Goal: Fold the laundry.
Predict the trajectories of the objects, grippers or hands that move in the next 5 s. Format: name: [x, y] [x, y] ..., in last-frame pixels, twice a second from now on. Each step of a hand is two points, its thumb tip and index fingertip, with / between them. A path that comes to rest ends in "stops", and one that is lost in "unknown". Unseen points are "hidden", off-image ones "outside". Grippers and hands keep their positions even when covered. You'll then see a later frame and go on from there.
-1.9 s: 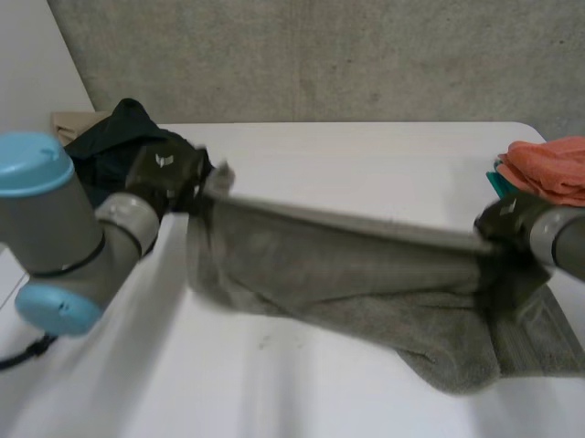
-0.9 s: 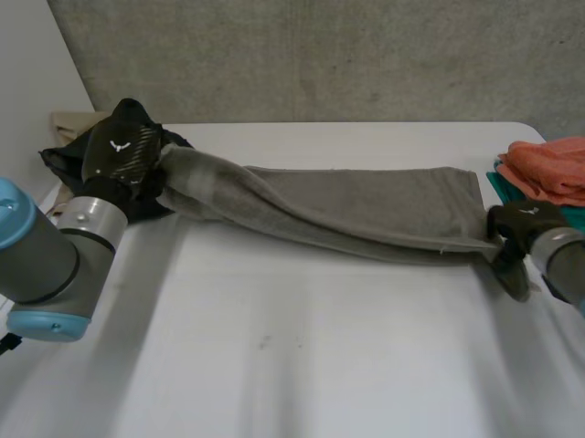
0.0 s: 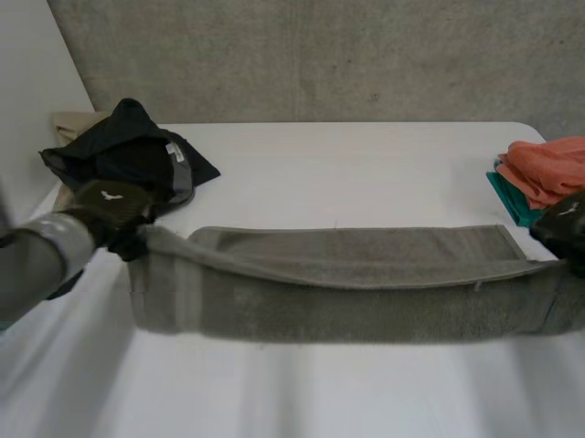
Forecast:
grey towel: [356, 287] [347, 50] [334, 212] [349, 263] [349, 266] [362, 262] [391, 270] [346, 274] [345, 276] [314, 279] [304, 283]
left robot hand: [141, 252]/[150, 232] [102, 11]/[112, 0] [168, 236]/[178, 215] [151, 258]/[165, 235] [168, 253]/[177, 207] [185, 248]/[193, 176] [182, 246]/[195, 165] [195, 243]/[211, 152] [220, 250]/[241, 156] [215, 242]/[234, 147] [245, 297]/[257, 207]
right robot hand: [562, 263]/[537, 239] outside [489, 245]/[473, 219] [527, 252]/[509, 229] [530, 267]/[505, 219] [549, 272]/[531, 222] [569, 234]/[557, 201] [311, 285]/[296, 253] [397, 294]/[378, 264] [283, 305]/[258, 271] [300, 316]/[272, 259]

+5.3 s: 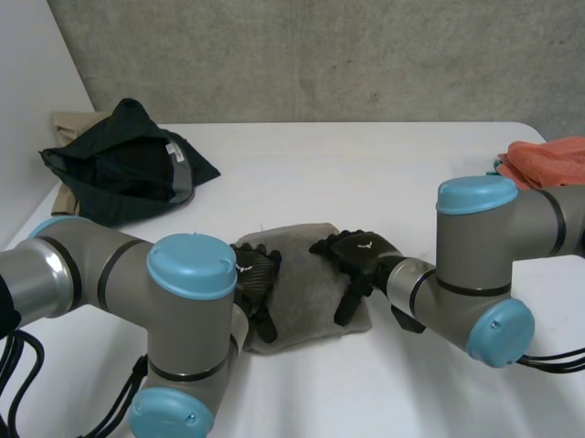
grey towel: [302, 286] [300, 285] [295, 276] [291, 268] [294, 262] [297, 255] [471, 87] [549, 159] stops
dark navy shorts: [128, 169] [128, 169] [128, 169] [128, 169] [128, 169] [128, 169] [128, 169] [128, 169] [128, 169] [128, 169] [153, 179]
left robot hand: [271, 339]/[277, 255] [303, 239]/[354, 145] [305, 244]/[362, 151] [307, 248]/[370, 156] [305, 250]/[367, 160] [303, 253]/[364, 164] [307, 214]/[363, 113] [315, 234]/[372, 136] [322, 221]/[381, 115] [265, 161]/[307, 52] [149, 185]/[161, 139]
right robot hand: [341, 321]/[312, 249] [348, 327]/[309, 248] [333, 312]/[303, 254] [318, 297]/[296, 260] [324, 284]/[303, 250] [329, 272]/[311, 239] [507, 80]/[494, 41] [583, 166]/[583, 144] outside outside [446, 282]/[404, 203]

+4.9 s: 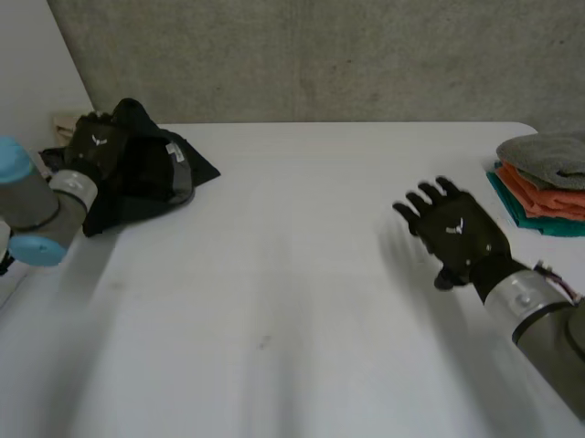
dark navy shorts: [128, 169] [252, 218] [352, 258] [352, 258] [346, 253] [325, 254] [317, 276] [311, 269] [313, 276] [305, 269] [309, 253]
left robot hand: [119, 178]/[128, 132] [270, 214]/[294, 167] [360, 232]/[393, 177] [234, 201]/[259, 132] [233, 226]/[251, 203] [234, 183]/[249, 160] [227, 221]/[245, 181] [207, 226]/[231, 147] [178, 266]/[198, 211] [176, 250]/[188, 219] [182, 204]/[192, 181]
right robot hand: [440, 284]/[396, 206] [471, 276]/[437, 191] [484, 274]/[454, 186] [418, 297]/[377, 226] [357, 283]/[333, 229] [393, 245]/[367, 163] [345, 304]/[330, 241] [352, 230]/[336, 194] [388, 278]/[368, 242] [370, 285]/[352, 244] [404, 231]/[389, 198]

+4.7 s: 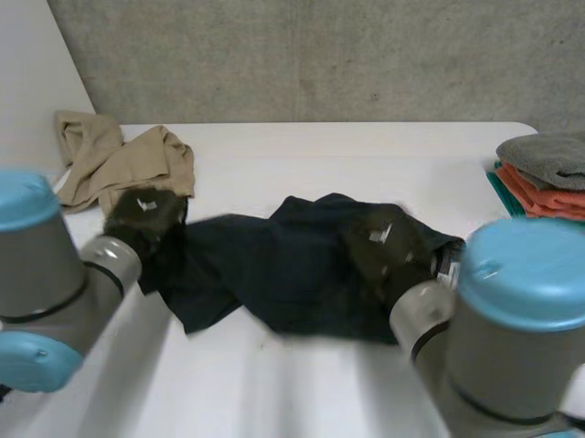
dark navy shorts: [302, 266] [313, 245] [320, 84] [324, 206] [333, 268] [333, 299] [323, 287] [321, 253] [324, 156] [327, 59] [323, 211]
left robot hand: [175, 245]/[185, 222] [185, 181]/[195, 158] outside [239, 266]/[256, 233] [247, 357]/[267, 326] [247, 369]/[269, 341] [236, 293]/[254, 267] [224, 277]/[240, 245] [208, 170]/[222, 138] [191, 64]/[204, 32] [205, 285]/[227, 256]
right robot hand: [364, 287]/[346, 245] [427, 199]/[413, 171] outside [420, 251]/[412, 217] [464, 314]/[443, 281] [481, 368]/[448, 317] [457, 370]/[422, 302] [455, 293]/[431, 255] [464, 174]/[444, 139] [472, 55]/[456, 23] [448, 238]/[429, 207]

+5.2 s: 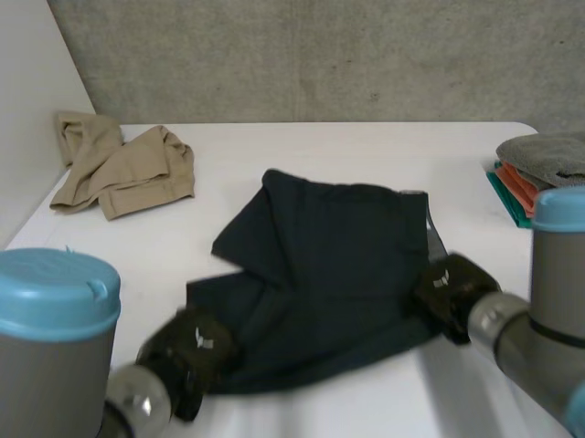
dark navy shorts: [322, 283] [342, 260] [355, 252] [375, 256] [404, 262] [360, 272] [334, 280] [334, 283] [334, 285] [358, 235] [399, 152]
left robot hand: [212, 388]/[238, 360] [249, 244]/[264, 215] [269, 198]/[285, 145] [265, 214]/[288, 137] [252, 228]/[282, 138] [258, 203]/[279, 107] [268, 197]/[288, 105] [284, 221]/[314, 145] [316, 243]/[371, 155] [330, 227]/[397, 121] [325, 185]/[388, 70]
right robot hand: [437, 324]/[417, 294] [442, 250]/[426, 222] [462, 232]/[439, 187] [501, 246]/[477, 198] [547, 257]/[527, 222] [436, 248]/[408, 178] [377, 248]/[342, 159] [393, 263]/[355, 177] [378, 315]/[339, 237] [389, 271]/[358, 208] [430, 144]/[413, 102]

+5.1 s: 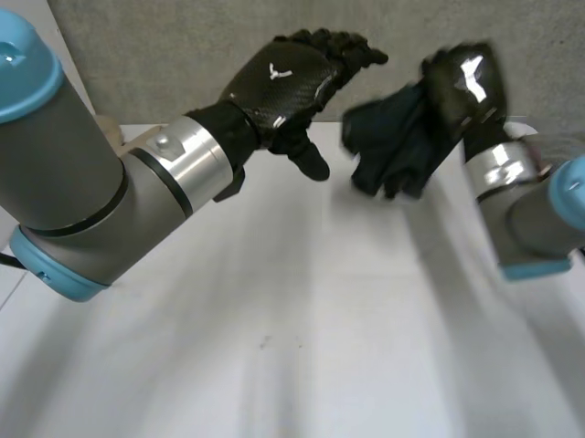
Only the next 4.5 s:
dark navy shorts: [407, 135] [545, 106] [551, 135] stops
khaki shorts: [122, 167] [122, 167] [122, 167] [122, 167] [122, 167] [132, 172] [213, 214] [294, 256] [295, 257] [309, 262]
left robot hand: [324, 176]/[386, 59] [337, 194]/[399, 82] [352, 208]/[418, 95] [322, 193]/[383, 81] [154, 151]/[175, 68] [128, 213]/[146, 156] [244, 234]/[270, 163] [360, 255]/[394, 170] [187, 210]/[218, 138] [199, 228]/[218, 200]
right robot hand: [439, 119]/[424, 80] outside outside outside [479, 166]/[441, 71] [455, 314]/[408, 236] [468, 300]/[430, 218] [482, 287]/[452, 200] [406, 327]/[373, 234] [391, 233]/[374, 192]

